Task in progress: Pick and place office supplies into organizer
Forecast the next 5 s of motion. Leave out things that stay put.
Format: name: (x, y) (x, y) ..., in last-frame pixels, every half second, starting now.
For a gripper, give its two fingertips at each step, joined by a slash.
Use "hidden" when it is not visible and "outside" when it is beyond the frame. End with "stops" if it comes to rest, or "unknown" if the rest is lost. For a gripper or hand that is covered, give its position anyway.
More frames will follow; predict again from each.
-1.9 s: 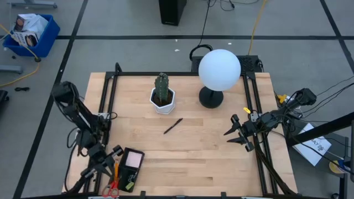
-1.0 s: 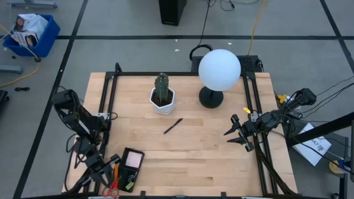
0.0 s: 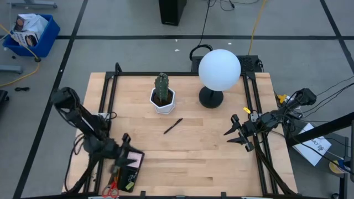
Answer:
black pen: (173, 126) (173, 126) (173, 126) hidden (173, 126) (173, 126) hidden hidden hidden (155, 157) (125, 173)
robot's left gripper: (139, 153)/(137, 162) (168, 133)/(170, 138) (175, 124)/(178, 129) (179, 119)/(182, 124) (178, 117)/(181, 121) (177, 122)/(180, 126) (183, 134)/(183, 134) (183, 143)/(183, 143) (181, 151)/(181, 151) (158, 156)/(158, 157) (128, 172)/(128, 173)

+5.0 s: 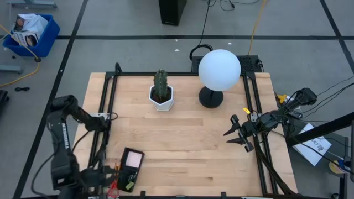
black pen: (125, 173) (124, 172) (120, 176) (118, 177) (119, 176) (118, 174) (116, 172) (117, 172) (117, 172) (118, 172) (117, 169)
robot's left gripper: (128, 172)/(128, 173) (124, 173)/(124, 173) (130, 193)/(130, 193) outside outside (115, 187)/(115, 187) (109, 182)/(109, 182) (114, 182)/(114, 183) (118, 182)/(117, 183) (122, 177)/(121, 179) (121, 177)/(120, 178)

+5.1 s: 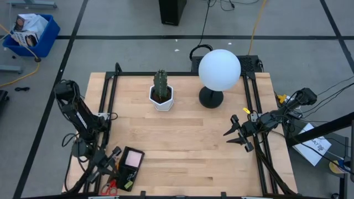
robot's left gripper: (119, 177)/(118, 178) (124, 158)/(124, 158) (141, 133)/(141, 134) (133, 121)/(133, 122) (135, 122)/(135, 122) stops
robot's right gripper: (226, 141)/(224, 136) (226, 141)/(224, 136) (226, 141)/(224, 136) (226, 141)/(224, 136) (226, 141)/(224, 136) (226, 141)/(224, 136) (221, 124)/(221, 118) (218, 117)/(218, 112) stops

